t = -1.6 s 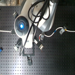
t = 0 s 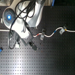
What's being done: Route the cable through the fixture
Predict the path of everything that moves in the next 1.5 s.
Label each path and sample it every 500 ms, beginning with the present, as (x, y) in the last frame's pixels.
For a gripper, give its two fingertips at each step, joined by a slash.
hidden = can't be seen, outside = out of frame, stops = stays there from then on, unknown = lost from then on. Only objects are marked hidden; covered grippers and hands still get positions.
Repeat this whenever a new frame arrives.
white cable with colored bands: (37, 33) (37, 32) (37, 31) (37, 32)
robot gripper: (19, 30)/(19, 29) (17, 28)/(16, 27) (16, 28)/(15, 26) (17, 29)/(16, 28)

